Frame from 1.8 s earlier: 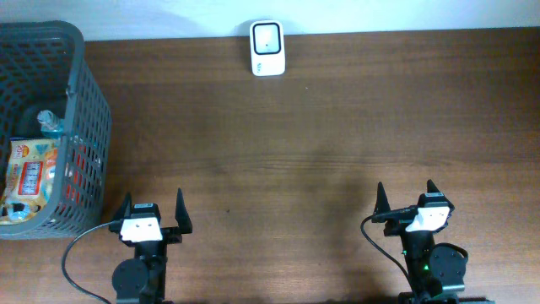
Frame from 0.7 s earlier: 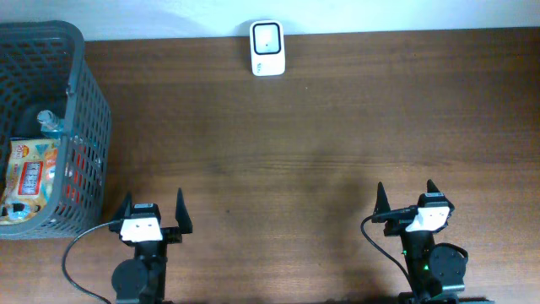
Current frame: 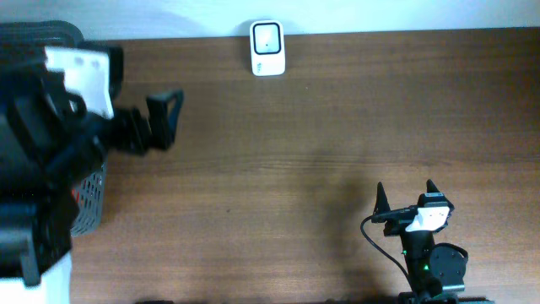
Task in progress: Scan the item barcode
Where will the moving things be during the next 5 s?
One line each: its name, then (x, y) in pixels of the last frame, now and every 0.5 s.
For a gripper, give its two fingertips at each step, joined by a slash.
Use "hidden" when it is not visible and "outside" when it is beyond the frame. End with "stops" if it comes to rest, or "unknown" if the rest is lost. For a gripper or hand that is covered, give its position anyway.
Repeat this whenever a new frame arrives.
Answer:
blue mouthwash bottle: hidden (54, 126) (50, 112) (45, 94) (38, 56) (258, 70) hidden hidden hidden (335, 89) (335, 89)
small orange pack: hidden (52, 159) (52, 159) (52, 159) (52, 159) (52, 159) (52, 159) (52, 159) (52, 159) (52, 159) (92, 149)
robot's left gripper: (123, 88)/(179, 96) outside (39, 136)/(63, 100) (61, 138)/(69, 126) (21, 64)/(28, 48) (261, 56)/(277, 51) (331, 101)/(345, 101) (320, 88)/(357, 89) (204, 49)/(254, 37) outside (60, 168)/(62, 166)

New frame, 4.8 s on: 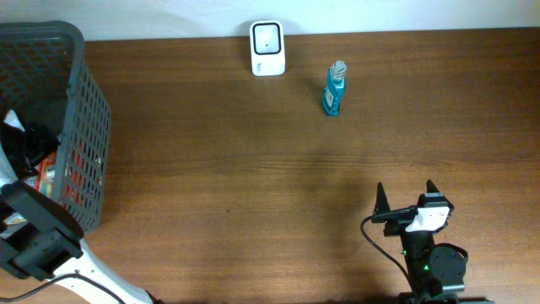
small orange pack: (49, 160) (156, 131) (263, 102) (283, 122) (283, 122) (283, 122) (283, 122) (282, 120) (282, 118) stops
red snack bag: (74, 171) (74, 171) (74, 171) (74, 171) (74, 171) (50, 104) (25, 38) (70, 38) (162, 82) (254, 127) (291, 144)
robot's left gripper: (43, 173)/(67, 152) (2, 55)/(3, 55) (260, 94)/(260, 94) (208, 71)/(250, 65) outside/(39, 118) (63, 189)/(90, 173) (15, 69)/(15, 69) (234, 62)/(234, 62) (279, 137)/(301, 140) (113, 48)/(166, 34) (12, 170)/(54, 153)

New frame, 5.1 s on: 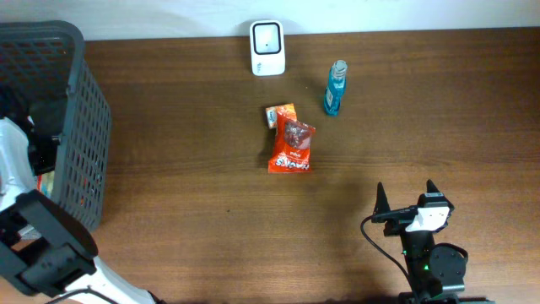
yellow snack bag: (32, 181) (22, 128) (37, 77) (205, 118) (226, 143) (228, 141) (232, 140) stops
small black and red packet: hidden hidden hidden hidden hidden hidden hidden hidden hidden (48, 41) (189, 100)
robot's left gripper: (19, 185)/(62, 170) (53, 182)/(53, 182) (1, 40)/(1, 40) (231, 126)/(232, 126) (192, 126)/(192, 126) (207, 123)/(207, 123) outside/(2, 93) (66, 183)/(88, 169) (89, 186)/(89, 185) (101, 26)/(101, 26) (256, 137)/(270, 134)

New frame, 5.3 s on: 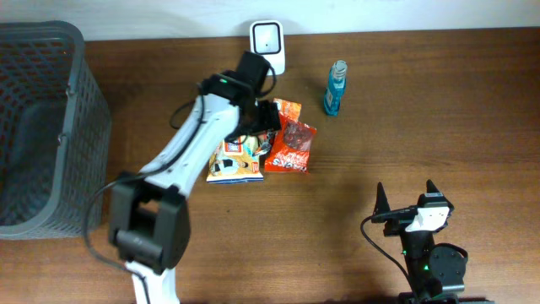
blue mouthwash bottle: (335, 89) (335, 89) (335, 89) (335, 89) (335, 89) (335, 89) (335, 89) (338, 89) (366, 103) (367, 108) (367, 108)
robot's left gripper: (242, 135)/(274, 127) (148, 145)/(199, 130) (145, 149)/(196, 133) stops
robot's right gripper: (381, 183)/(426, 180) (381, 183)/(426, 180) (381, 183)/(426, 180) (382, 183)/(426, 180) (365, 208)/(393, 175) (327, 77)/(355, 83) (331, 53)/(358, 53) (334, 65)/(347, 64) (379, 75)/(388, 80) (380, 74)/(399, 88) (366, 91)/(396, 79)

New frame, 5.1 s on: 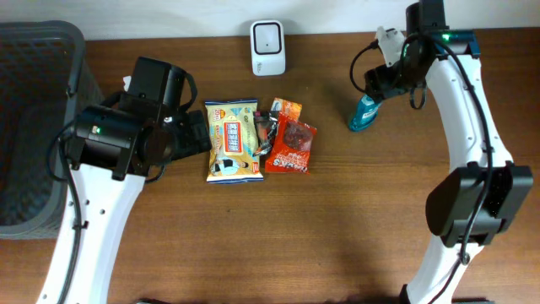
blue mouthwash bottle: (367, 108) (361, 106) (331, 92) (240, 39) (272, 24) (319, 30) (504, 117) (537, 155) hidden hidden (537, 146)
robot's right gripper: (366, 91)/(392, 81) (366, 93)/(378, 90) (336, 74)/(342, 75) (263, 36)/(264, 43) (294, 21)/(293, 28) (324, 6)/(323, 12) outside outside (436, 47)/(437, 48) (307, 67)/(307, 67) (292, 63)/(292, 63)

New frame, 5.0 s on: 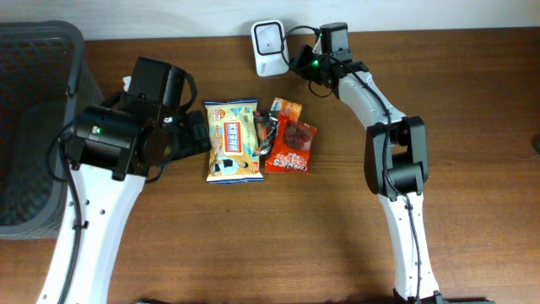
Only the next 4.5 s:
small orange pack: (286, 111) (286, 111) hidden hidden hidden (276, 101) stops
red snack bag: (291, 145) (291, 145) (291, 145) (294, 152) (298, 159) (301, 166) (295, 154) (326, 151) (334, 152) (334, 154)
robot's right gripper: (292, 63)/(292, 63) (290, 116)/(319, 118) (269, 153)/(293, 150) (298, 145)/(299, 145) (344, 129)/(345, 130) (285, 172)/(304, 157) (298, 161)/(299, 161) (319, 146)/(321, 148) (336, 143)/(336, 143) (332, 148)/(357, 148)

